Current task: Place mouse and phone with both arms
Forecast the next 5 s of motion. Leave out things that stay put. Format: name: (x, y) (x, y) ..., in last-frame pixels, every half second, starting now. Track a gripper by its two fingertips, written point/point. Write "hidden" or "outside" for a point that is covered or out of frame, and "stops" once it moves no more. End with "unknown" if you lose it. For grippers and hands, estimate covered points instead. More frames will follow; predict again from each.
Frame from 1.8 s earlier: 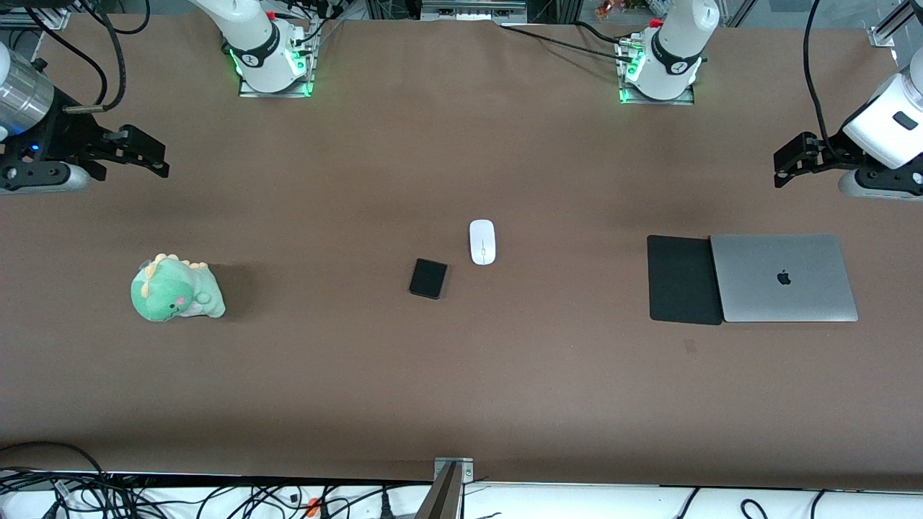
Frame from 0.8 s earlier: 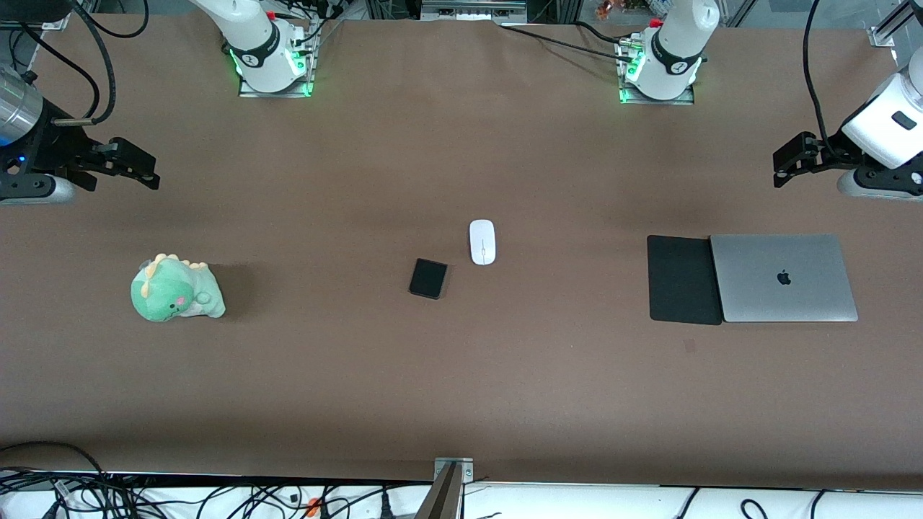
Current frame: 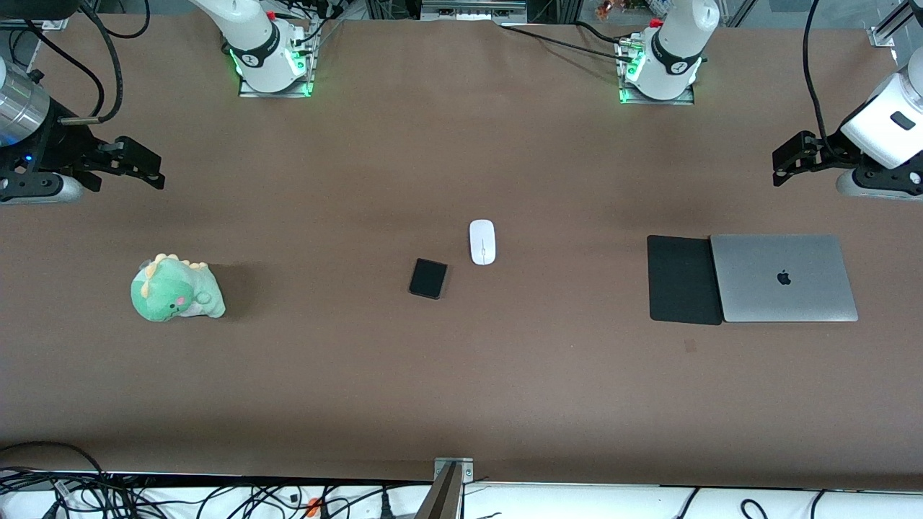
robot's left gripper: (777, 181)/(839, 186) (776, 180)/(839, 185) (776, 180)/(838, 185) (748, 176)/(806, 184) (670, 201)/(718, 213) (617, 231)/(662, 241) (539, 232)/(582, 237) (506, 229)/(545, 231) (478, 227)/(515, 227) (460, 236)/(497, 236) (460, 243)/(496, 242)

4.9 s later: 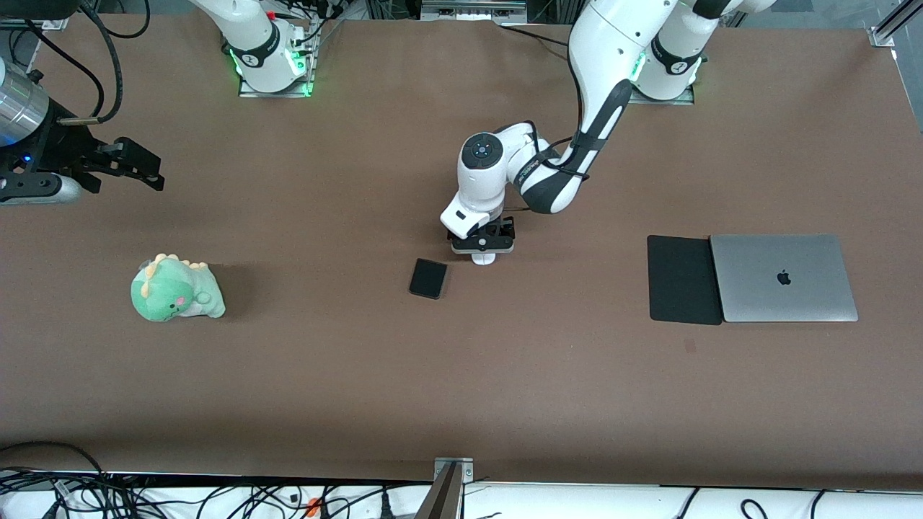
white computer mouse: (482, 242) (486, 246) (489, 249) hidden hidden (691, 282) stops
robot's left gripper: (461, 242)/(497, 242) (465, 244)/(491, 244) (488, 255)/(512, 254) (585, 268)/(614, 272) (671, 280)/(699, 285) (678, 288)/(703, 293) (669, 282)/(694, 288) (668, 282)/(692, 287) (666, 282)/(703, 289) (680, 277)/(721, 286) (716, 268)/(766, 277)
robot's right gripper: (100, 186)/(159, 185) (100, 186)/(159, 185) (101, 187)/(160, 185) (123, 202)/(180, 200) (213, 219)/(265, 211) (343, 243)/(385, 251) (394, 259)/(431, 270) (407, 258)/(442, 267) stops

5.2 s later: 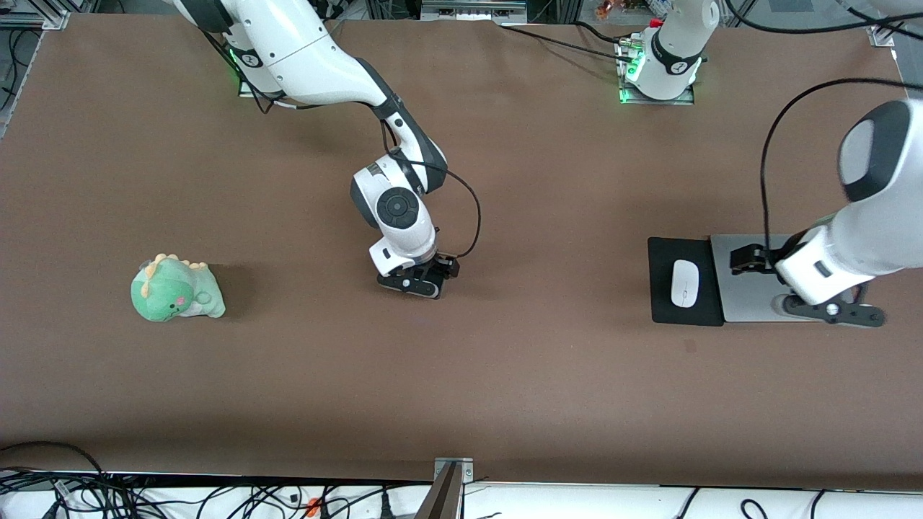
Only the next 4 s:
small black phone: (428, 278) (414, 281) (352, 291) (289, 302) (277, 306) stops
robot's left gripper: (737, 269)/(791, 277) (767, 268)/(827, 276) (762, 267)/(822, 276) (764, 267)/(825, 275) (747, 240)/(806, 244) (747, 222)/(806, 226) (749, 220)/(809, 228) (766, 207)/(825, 217) (777, 191)/(837, 199)
robot's right gripper: (407, 264)/(442, 272) (401, 269)/(431, 275) (334, 283)/(367, 283) (261, 291)/(294, 286) (255, 297)/(287, 293) (252, 299)/(283, 296) (237, 300)/(278, 297) (199, 274)/(247, 271) (169, 244)/(220, 240)

